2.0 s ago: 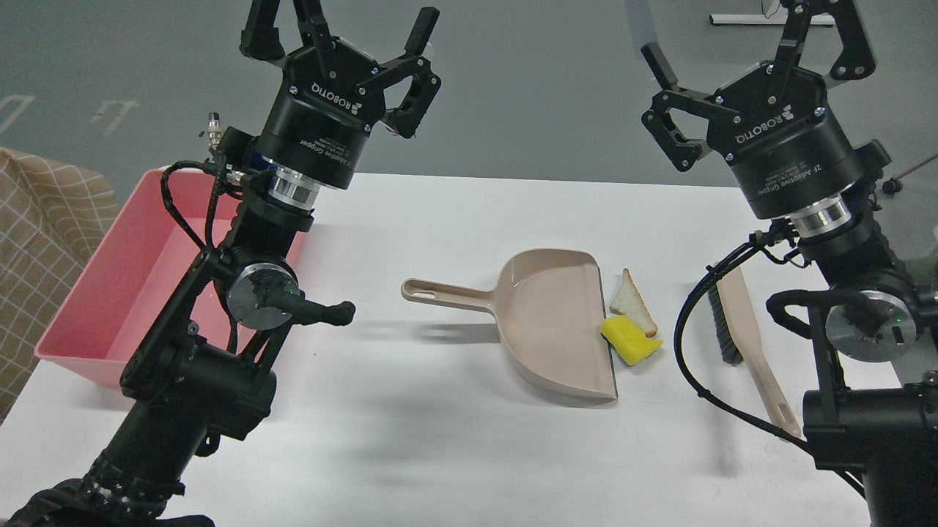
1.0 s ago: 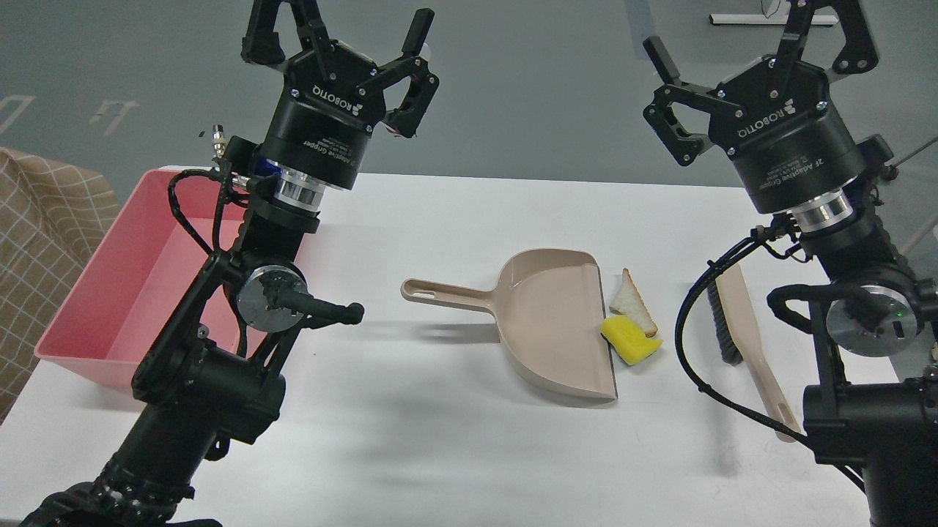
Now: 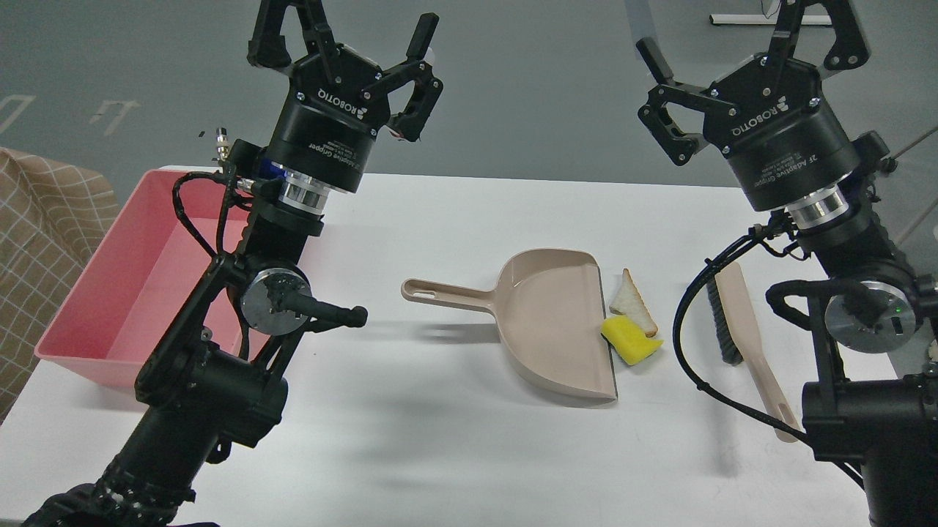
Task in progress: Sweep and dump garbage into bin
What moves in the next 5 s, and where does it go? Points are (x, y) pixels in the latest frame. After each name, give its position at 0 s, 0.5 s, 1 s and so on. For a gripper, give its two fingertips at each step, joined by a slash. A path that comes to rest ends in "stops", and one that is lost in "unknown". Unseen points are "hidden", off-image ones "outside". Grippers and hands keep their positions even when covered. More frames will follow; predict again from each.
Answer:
robot's left gripper: outside/(423, 14) outside/(427, 56) (366, 66)/(397, 125) (355, 148)/(375, 196) (395, 233)/(406, 275) (432, 270)/(436, 309) (437, 311)/(427, 346) (436, 302)/(425, 337) (434, 288)/(425, 324) (446, 275)/(437, 311) (444, 269)/(432, 303)
robot's right gripper: outside/(651, 37) outside/(653, 43) outside/(660, 44) outside/(663, 46) outside/(663, 51) outside/(667, 44) outside/(672, 41) outside/(675, 35) stops

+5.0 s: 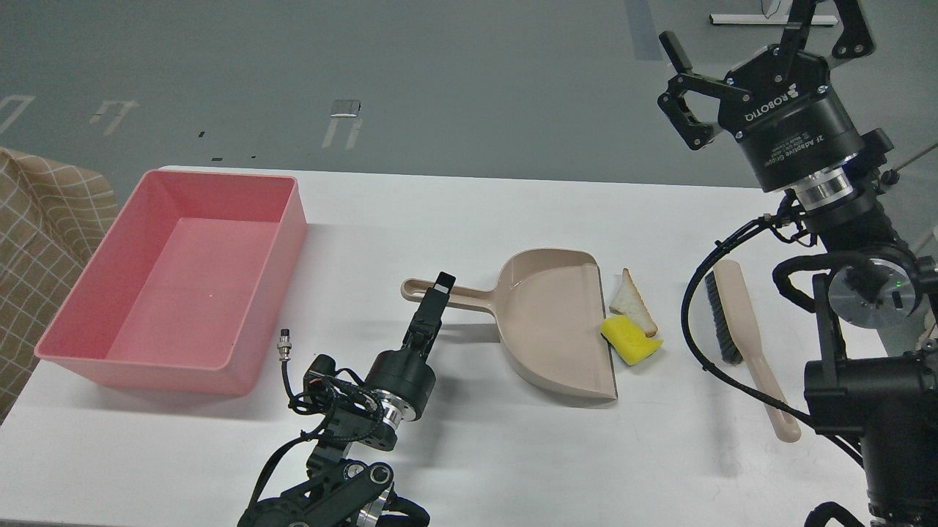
robot's left gripper: (444, 270)/(432, 304) (441, 265)/(429, 298) (441, 262)/(430, 290) (437, 266)/(430, 282) (434, 270)/(429, 279) (431, 269)/(428, 277) (436, 262)/(432, 270) (438, 256)/(435, 264) (439, 255)/(435, 263) (436, 253)/(433, 261) (449, 259)/(444, 265)
robot's right gripper: outside/(673, 29) outside/(676, 31) outside/(675, 33) outside/(675, 36) outside/(675, 37) outside/(676, 34) outside/(732, 18) outside outside/(889, 56) (875, 93)/(871, 149) (878, 91)/(877, 146)

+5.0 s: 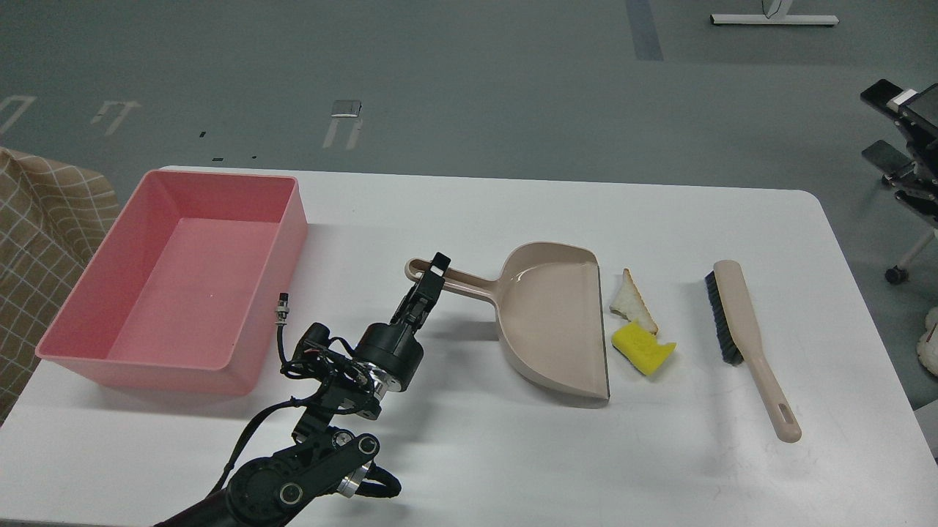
robot's right gripper: (878, 92)/(878, 146) (883, 145)/(908, 188) (790, 306)/(839, 329) (771, 344)/(822, 363) (764, 365)/(813, 382) (737, 367)/(784, 382) (738, 370)/(772, 380) (741, 371)/(771, 380) (743, 370)/(761, 376) stops

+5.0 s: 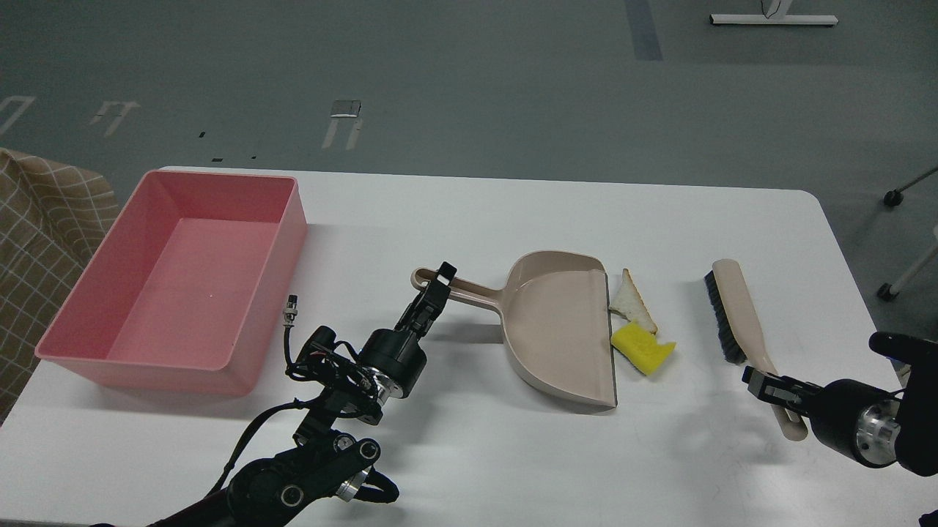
beige dustpan: (542, 322) (542, 322) (545, 323) (544, 324) (540, 321) (529, 296) (547, 266) (561, 226) (516, 193) (443, 156) (387, 125)
beige hand brush: (749, 338) (692, 344) (654, 339) (599, 334) (628, 296) (679, 289) (683, 300) (684, 303) (683, 309) stops
triangular bread slice: (632, 305) (632, 305) (618, 302) (561, 306) (556, 304) (544, 279) (562, 250) (578, 210) (531, 180) (462, 147) (408, 114)
yellow sponge piece: (642, 348) (642, 348) (614, 354) (560, 362) (555, 357) (546, 332) (565, 302) (583, 262) (540, 230) (470, 194) (414, 159)
robot's left gripper: (448, 262)/(442, 268) (448, 263)/(443, 269) (451, 264)/(446, 270) (450, 263)/(445, 269) (447, 258)/(443, 262) (426, 239)/(425, 240) (443, 211)/(442, 212) (471, 159)/(470, 161) (408, 137)/(408, 137) (315, 109)/(315, 109) (249, 93)/(249, 93)
robot's right gripper: (748, 374)/(756, 377) (687, 383)/(694, 385) (648, 377)/(656, 379) (580, 374)/(586, 376) (609, 336)/(615, 339) (667, 329)/(673, 333) (668, 337)/(674, 341) (670, 343)/(675, 347) (668, 347)/(673, 351) stops

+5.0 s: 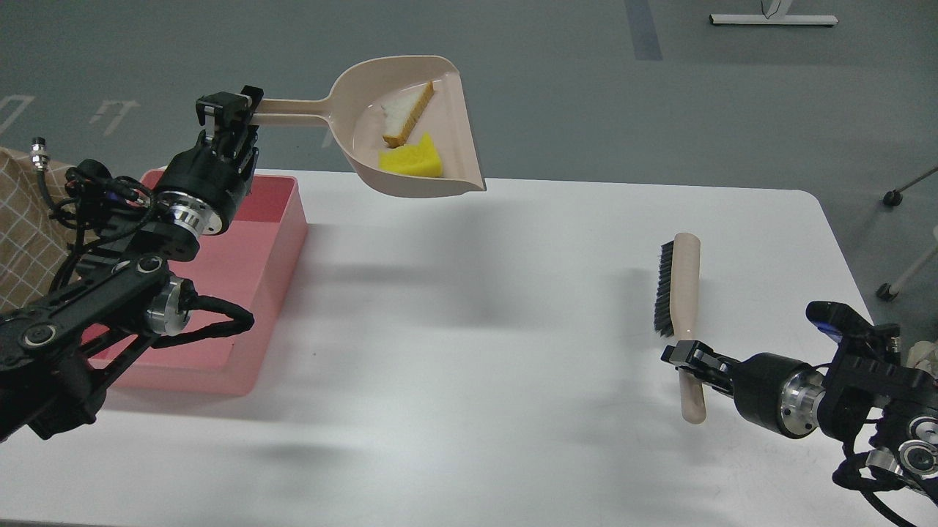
beige dustpan: (385, 124) (358, 126) (320, 132) (283, 142) (223, 132) (182, 126) (166, 124) (151, 124) (140, 126) (131, 134) (130, 136)
triangular bread slice: (406, 113) (383, 116) (349, 119) (314, 129) (256, 122) (219, 116) (201, 114) (188, 114) (176, 116) (165, 125) (162, 127)
yellow sponge piece: (412, 158) (378, 165) (340, 176) (302, 187) (250, 177) (212, 174) (197, 173) (186, 170) (175, 171) (165, 179) (163, 180)
robot's left gripper: (248, 93)/(248, 93) (217, 88)/(217, 88) (175, 86)/(175, 86) (133, 91)/(133, 91) (70, 82)/(70, 82) (21, 80)/(21, 80) (3, 82)/(3, 82) outside outside outside outside

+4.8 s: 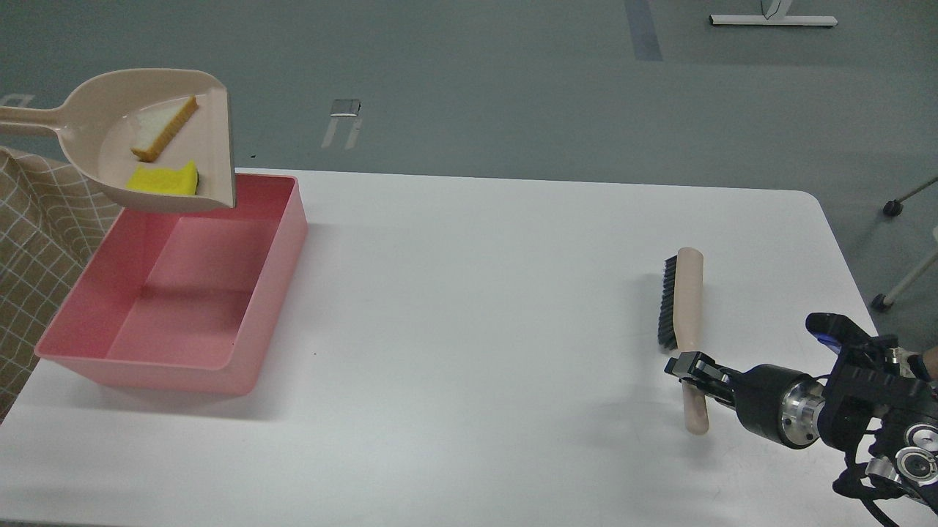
yellow sponge piece: (163, 180) (165, 180) (168, 185) (167, 187) (165, 187) (173, 192) stops

